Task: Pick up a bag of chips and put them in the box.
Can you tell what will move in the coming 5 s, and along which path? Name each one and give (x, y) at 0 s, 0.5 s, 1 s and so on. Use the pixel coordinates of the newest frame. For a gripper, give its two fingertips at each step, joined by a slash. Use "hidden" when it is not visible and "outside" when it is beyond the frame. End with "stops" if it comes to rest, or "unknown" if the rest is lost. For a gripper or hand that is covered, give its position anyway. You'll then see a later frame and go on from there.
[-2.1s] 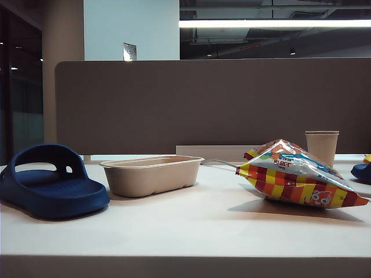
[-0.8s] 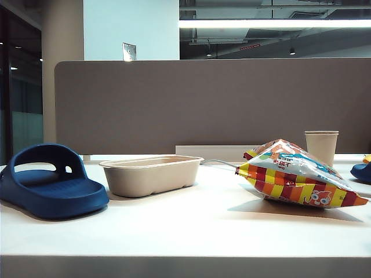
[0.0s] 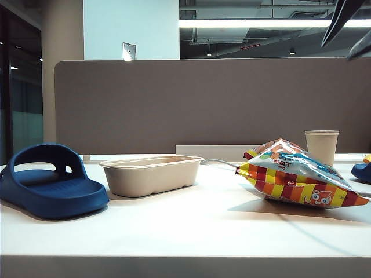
colorful striped chip bag: (297, 176) (297, 176) (298, 177) (299, 179) (299, 182) (288, 177) (276, 173) (271, 172) stops
robot's left gripper: outside (85, 40)/(90, 31) (135, 76)/(151, 62) stops
robot's right gripper: (324, 45)/(347, 58) (298, 98)/(336, 115) (271, 127)/(320, 148) (269, 163)/(320, 180) (272, 180)/(326, 196) (276, 179)/(313, 191) (255, 129)/(283, 142) (249, 128)/(294, 147) (249, 142)/(293, 159) (248, 164)/(293, 181) (258, 167)/(284, 177)

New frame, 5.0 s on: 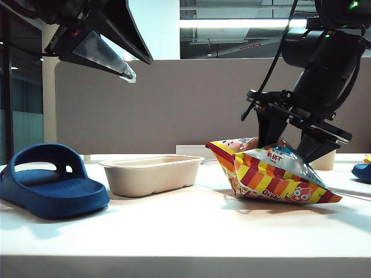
colorful striped chip bag: (271, 172) (271, 170) (269, 167) (248, 138) (205, 106) (178, 88) (163, 109) (158, 118) (153, 121) (152, 133) (153, 133)
robot's left gripper: (134, 74)/(150, 61) (134, 74)/(150, 61) (134, 74)/(150, 61) (132, 75)/(148, 64) (113, 77)/(131, 70) (81, 84)/(99, 84) (56, 77)/(73, 78) (56, 70)/(73, 72) (41, 54)/(60, 54) (41, 50)/(60, 48) (41, 49)/(59, 48)
robot's right gripper: (258, 167)/(284, 177) (262, 166)/(279, 173) (259, 162)/(276, 169) (249, 130)/(265, 138) (199, 110)/(216, 119) (176, 81)/(191, 90) (157, 106)/(170, 117) (155, 109)/(167, 120) (149, 115)/(159, 127) (148, 127)/(157, 138) (149, 127)/(157, 138)

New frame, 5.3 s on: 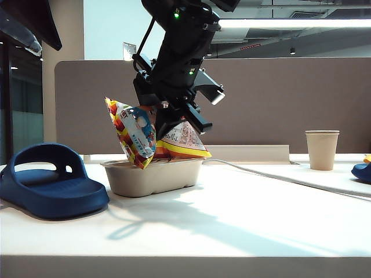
colorful striped chip bag: (154, 133) (156, 135) (155, 138) (152, 142) stops
robot's left gripper: (41, 49)/(59, 48) (41, 49)/(59, 48) (40, 47)/(59, 45) (41, 47)/(59, 45) (41, 47)/(59, 45) (41, 47)/(59, 46) (47, 47)/(65, 44) (63, 44)/(78, 36) (74, 32)/(88, 18) outside outside
robot's right gripper: (149, 128)/(157, 139) (151, 131)/(159, 142) (151, 130)/(160, 143) (148, 128)/(162, 146) (151, 118)/(166, 138) (168, 105)/(187, 123) (187, 61)/(216, 72) (216, 17)/(247, 22) outside outside outside

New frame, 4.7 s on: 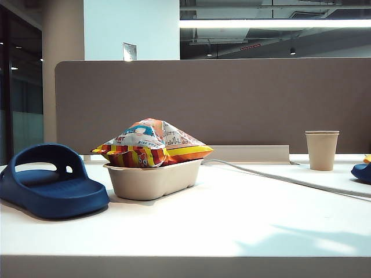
robot's left gripper: outside outside outside outside outside outside outside/(1, 81) (4, 104)/(5, 103) (6, 112)/(7, 111) (5, 116)/(6, 115) (4, 119)/(5, 118)
robot's right gripper: outside outside outside (270, 2)/(290, 20) (262, 50)/(280, 61) (231, 63)/(250, 70) (235, 74)/(249, 78) (241, 85)/(251, 87) (250, 116)/(258, 116) (262, 148)/(266, 147) (282, 195)/(286, 193)

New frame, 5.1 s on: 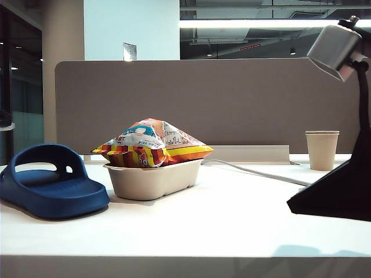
robot's left gripper: (4, 119)/(5, 118) (4, 119)/(5, 118) (4, 119)/(5, 118) (4, 119)/(5, 118) (3, 118)/(5, 117) outside outside outside stops
robot's right gripper: (286, 203)/(289, 201) (295, 221)/(298, 218) (295, 221)/(298, 218) (290, 191)/(293, 189) (316, 130)/(320, 130) (358, 83)/(363, 83) outside outside outside stops

